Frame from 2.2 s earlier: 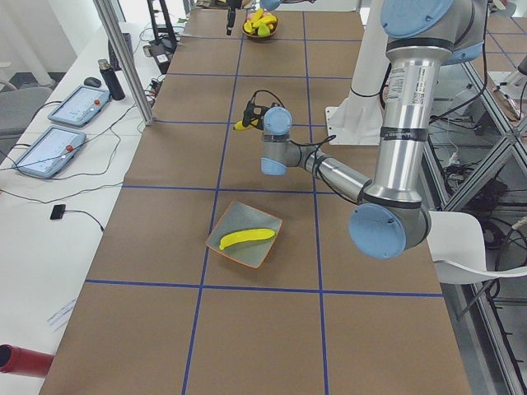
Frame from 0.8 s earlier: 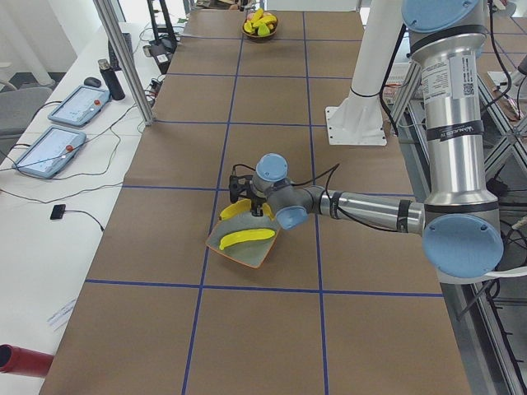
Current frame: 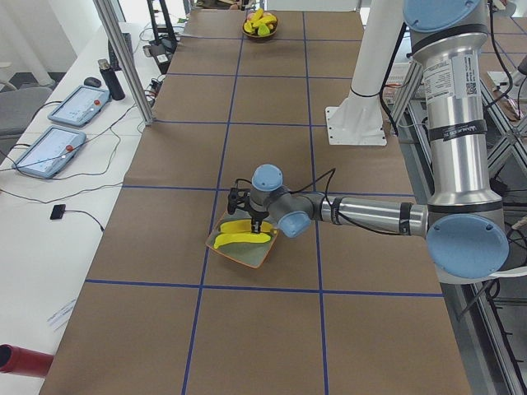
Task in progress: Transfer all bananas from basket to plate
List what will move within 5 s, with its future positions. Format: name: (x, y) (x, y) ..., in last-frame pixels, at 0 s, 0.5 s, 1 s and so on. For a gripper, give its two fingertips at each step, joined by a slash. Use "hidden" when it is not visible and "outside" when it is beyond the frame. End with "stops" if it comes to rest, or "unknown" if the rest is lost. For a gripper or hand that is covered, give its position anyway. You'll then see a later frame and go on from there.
robot's left gripper: (254, 231)/(255, 219) (250, 233)/(255, 211) (247, 216)/(252, 193) (246, 210)/(251, 186) stops
robot's right gripper: (243, 11)/(238, 3) (243, 11)/(238, 3) (248, 12)/(243, 4) (260, 12)/(254, 4) (266, 18)/(261, 10) (274, 18)/(269, 10) (273, 22)/(268, 13) (272, 23)/(267, 15) stops

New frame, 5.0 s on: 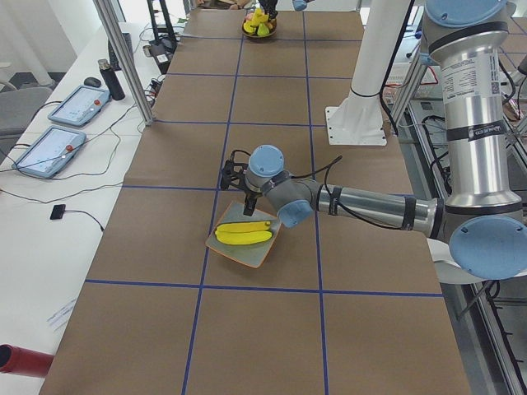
yellow banana: (262, 19) (258, 11) hidden hidden (228, 8) (228, 30) (235, 51) (250, 70) (259, 74) stops
robot's left gripper: (247, 209)/(253, 185) (247, 209)/(253, 185) (247, 209)/(253, 185) (244, 201)/(251, 177) (233, 163)/(239, 138) (230, 117)/(235, 93) (236, 92)/(241, 68) (234, 84)/(237, 59) (238, 79)/(241, 55) (242, 79)/(244, 55) (246, 77)/(249, 53)
robot's right gripper: (270, 23)/(266, 18) (267, 14)/(264, 10) (262, 2)/outside (247, 1)/outside (235, 13)/(233, 10) (232, 33)/(230, 31) (241, 55)/(238, 54) (257, 72)/(253, 72) (267, 78)/(262, 78) (269, 74)/(264, 75) (268, 73)/(263, 73)

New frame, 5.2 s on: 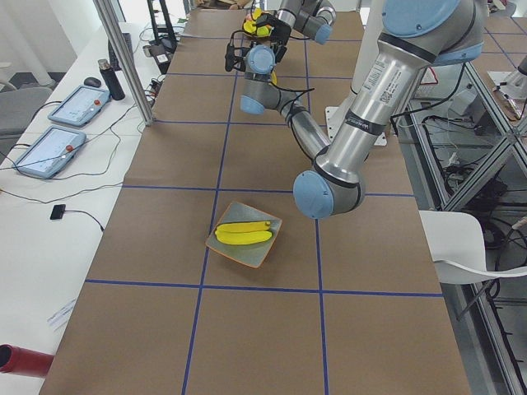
yellow banana: (262, 73) (262, 73) (262, 74) (263, 81) (263, 90) (259, 115) (256, 141) (253, 168) (253, 186) (254, 193) (256, 200)
robot's left gripper: (248, 75)/(251, 53) (250, 69)/(251, 60) (251, 69)/(252, 59) (251, 73)/(252, 64) (252, 88)/(253, 79) (247, 113)/(247, 104) (245, 142)/(244, 133) (240, 171)/(238, 162) (233, 205)/(231, 196) (232, 216)/(230, 208) (237, 209)/(235, 203)
robot's right gripper: (268, 73)/(263, 73) (268, 72)/(263, 73) (269, 71)/(263, 72) (271, 62)/(261, 66) (259, 53)/(251, 56) (238, 44)/(234, 44) (226, 36)/(223, 31) (229, 25)/(224, 18) (233, 17)/(227, 9) stops

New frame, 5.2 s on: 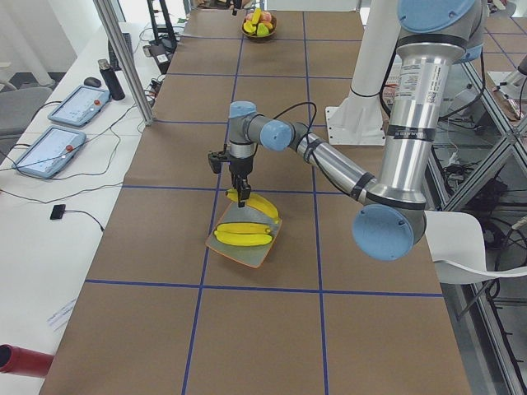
yellow banana: (256, 203) (252, 208) (247, 214) (243, 219) stops
robot's left gripper: (241, 207)/(238, 202) (236, 209)/(233, 204) (233, 211)/(230, 207) (232, 217)/(230, 212) (229, 218)/(225, 209) (227, 190)/(225, 178) (236, 167)/(235, 153) (237, 159)/(236, 145) stops
robot's right gripper: (234, 16)/(228, 9) (234, 16)/(228, 9) (234, 16)/(228, 8) (234, 16)/(228, 8) (234, 15)/(228, 8) (238, 14)/(232, 6) (247, 8)/(238, 1) (255, 8)/(244, 2) (259, 13)/(249, 7) (263, 15)/(253, 8) (261, 18)/(252, 13)

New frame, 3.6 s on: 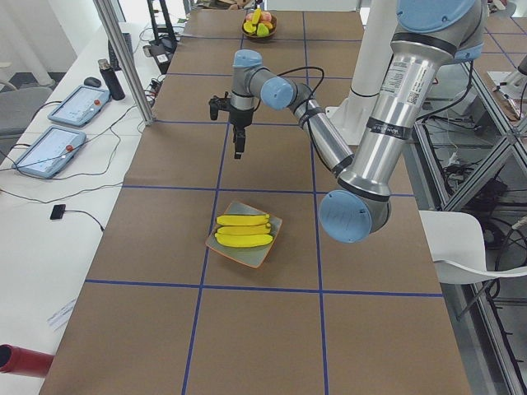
yellow banana: (256, 16) (256, 16) (256, 16) (256, 16) (255, 16) (254, 16) hidden hidden hidden (229, 2) (230, 16)
robot's left gripper: (237, 159)/(236, 144) (237, 158)/(236, 144) (237, 158)/(236, 144) (237, 159)/(236, 144) (237, 159)/(236, 144) (237, 158)/(236, 144) (237, 158)/(236, 143) (237, 158)/(236, 143) (238, 157)/(237, 142) (235, 150)/(236, 134) (231, 137)/(232, 120)
robot's right gripper: (256, 10)/(245, 3) (260, 13)/(250, 6) (263, 16)/(253, 10) (261, 18)/(253, 13) (261, 18)/(253, 14) (259, 19)/(254, 16) (257, 17)/(251, 14) (251, 6)/(246, 2) outside (228, 2)/outside (226, 14)/(225, 11)

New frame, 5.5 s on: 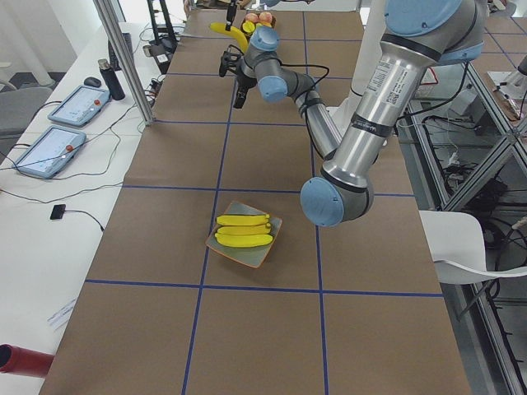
yellow banana: (232, 33) (238, 41) (243, 48) (248, 53) (253, 55) (257, 58) (258, 56) (259, 55) (259, 55) (258, 57) (258, 71)
robot's left gripper: (236, 107)/(240, 88) (243, 87)/(250, 66) (258, 71)/(267, 51) (263, 69)/(273, 49) (263, 68)/(273, 49) (263, 66)/(272, 50) (265, 63)/(270, 53) (265, 63)/(270, 53) (265, 63)/(269, 54) (265, 63)/(270, 54) (265, 75)/(270, 66)
robot's right gripper: (228, 31)/(229, 31) (231, 39)/(232, 40) (240, 47)/(239, 48) (249, 52)/(248, 53) (255, 56)/(254, 57) (259, 56)/(258, 58) (262, 54)/(260, 55) (260, 49)/(257, 51) (253, 40)/(250, 44) (238, 30)/(238, 34) (214, 28)/(216, 28)

